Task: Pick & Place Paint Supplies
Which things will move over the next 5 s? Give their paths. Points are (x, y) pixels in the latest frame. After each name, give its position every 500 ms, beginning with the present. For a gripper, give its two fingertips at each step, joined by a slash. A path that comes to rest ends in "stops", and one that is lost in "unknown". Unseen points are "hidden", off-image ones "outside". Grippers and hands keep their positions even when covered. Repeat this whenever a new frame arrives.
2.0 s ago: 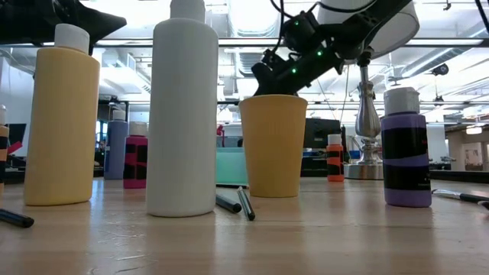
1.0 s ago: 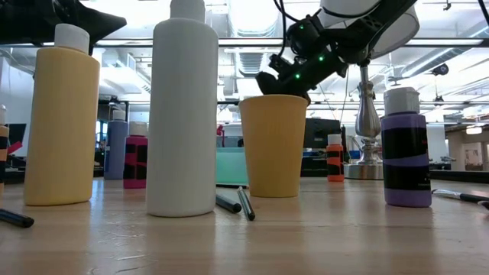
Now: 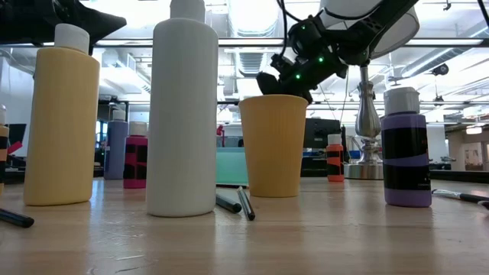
robot's right gripper: (258, 107)/(263, 108) (268, 119)/(273, 119) (272, 121)/(277, 122) (271, 121)/(277, 123) (267, 118)/(277, 121) (262, 99)/(270, 102) (267, 81)/(271, 83) (283, 63)/(283, 65) (324, 62)/(324, 62) (382, 65)/(382, 65) (463, 99)/(463, 99)

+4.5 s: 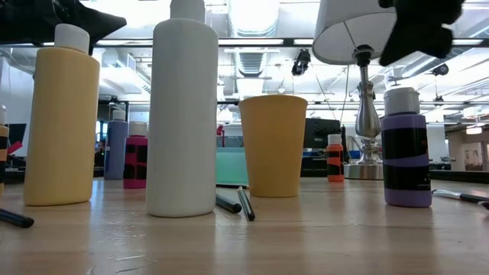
black paintbrush with orange tip: hidden hidden hidden hidden hidden hidden hidden hidden (461, 149) (403, 119) (327, 45)
robot's right gripper: (382, 65)/(382, 65) (463, 99)/(463, 99) (487, 142)/outside (469, 150)/outside (485, 181)/outside outside outside outside (437, 151)/(438, 151) (359, 103)/(359, 103) outside

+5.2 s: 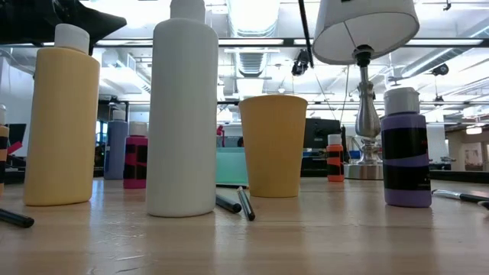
black paintbrush with orange tip: (303, 9) hidden hidden (273, 15) (271, 56) (264, 89) (264, 104) (269, 112) (267, 119) (263, 124) (259, 129)
robot's right gripper: outside outside outside outside outside (252, 25)/(252, 25) (250, 38)/(250, 38) (254, 47)/(254, 47) (255, 56)/(255, 56) (255, 47)/(255, 59) outside

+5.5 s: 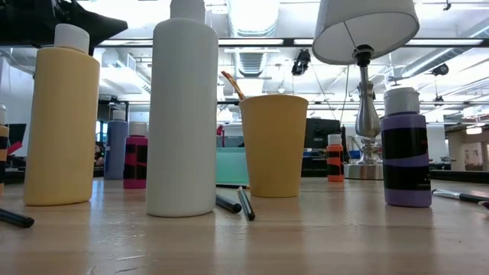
robot's right gripper: outside outside (454, 22)/(456, 31) outside outside outside outside outside outside outside outside

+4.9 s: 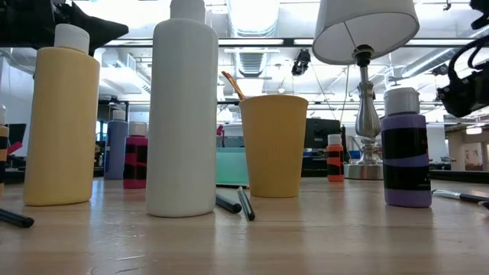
thin black paintbrush: hidden (487, 163) (412, 101) (336, 39) (291, 2) hidden hidden hidden (261, 29) (274, 69) (267, 104)
robot's right gripper: outside (461, 159)/(461, 159) (372, 109)/(372, 109) (299, 5)/(299, 5) outside outside outside outside outside (270, 8)/(270, 8) (259, 53)/(259, 53)

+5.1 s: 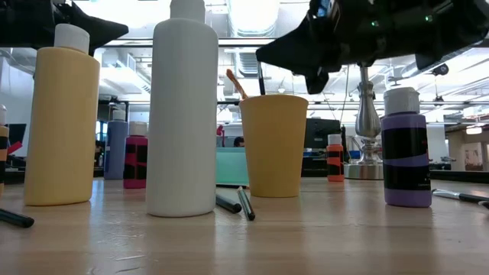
thin black paintbrush: (266, 112) (267, 128) (267, 131) (267, 140) stops
robot's right gripper: (258, 55)/(258, 55) (257, 71)/(257, 71) (258, 71)/(258, 75) (263, 32)/(264, 47) (290, 22)/(290, 39) (357, 76)/(366, 86) (397, 119)/(419, 126) (410, 159)/(430, 161) (433, 199)/(458, 197) (406, 177)/(427, 178) (400, 186)/(422, 189)

